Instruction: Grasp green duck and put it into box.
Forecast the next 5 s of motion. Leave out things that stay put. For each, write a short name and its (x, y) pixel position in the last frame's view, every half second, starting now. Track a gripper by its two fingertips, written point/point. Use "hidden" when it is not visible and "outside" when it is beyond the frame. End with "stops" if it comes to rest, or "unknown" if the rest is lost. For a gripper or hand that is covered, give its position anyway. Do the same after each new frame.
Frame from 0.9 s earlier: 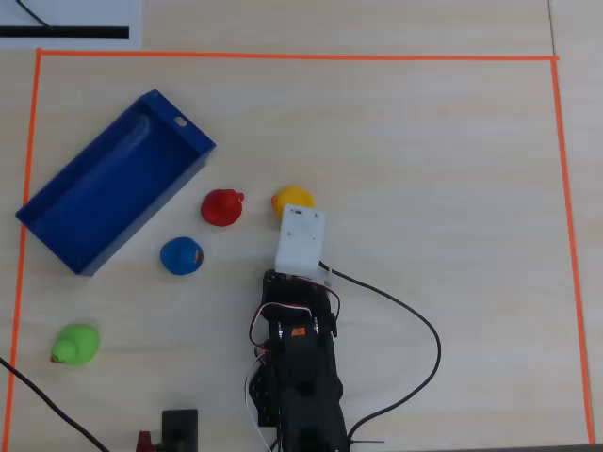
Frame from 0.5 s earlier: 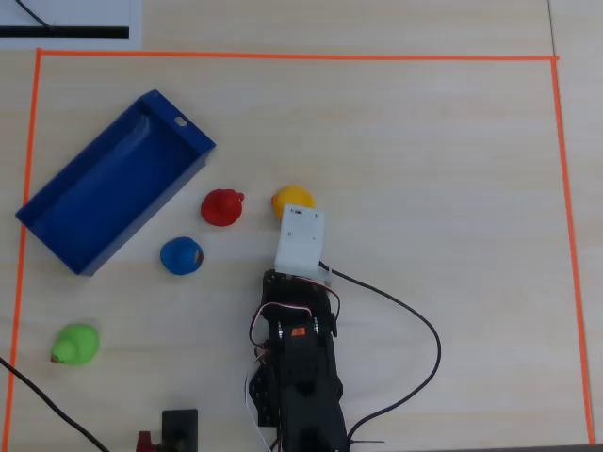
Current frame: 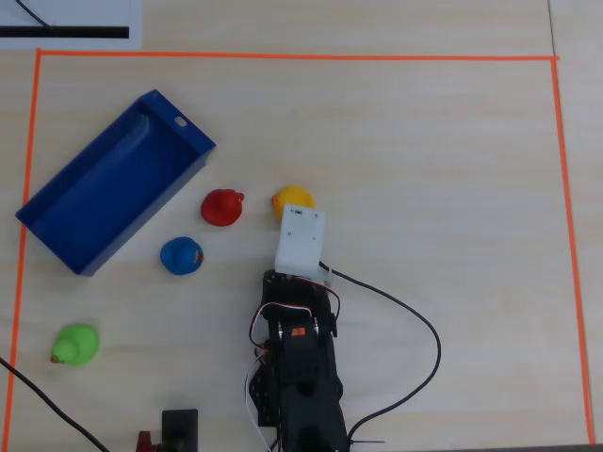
gripper: (291, 277)/(279, 275) (291, 277)/(279, 275) (291, 277)/(279, 275) (291, 277)/(279, 275) (291, 277)/(280, 275) (297, 277)/(294, 277) (277, 249)/(238, 240) (175, 276)/(130, 276) (107, 336)/(62, 354) (75, 345)/(31, 366) (73, 346)/(30, 367)

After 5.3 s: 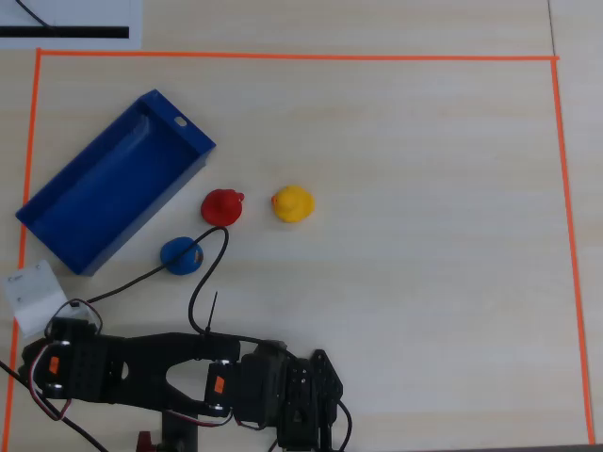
green rubber duck: hidden hidden hidden (66, 258) (89, 187) (117, 195) (108, 193) (121, 195) stops
gripper: (74, 346)/(30, 366) (80, 342)/(37, 360) (86, 344)/(75, 348) (59, 255)/(48, 256) (100, 185)/(92, 183) (114, 196)/(92, 190) (146, 161)/(138, 159) (265, 157)/(265, 157) (295, 216)/(295, 216) (298, 278)/(298, 278) (298, 278)/(296, 278)

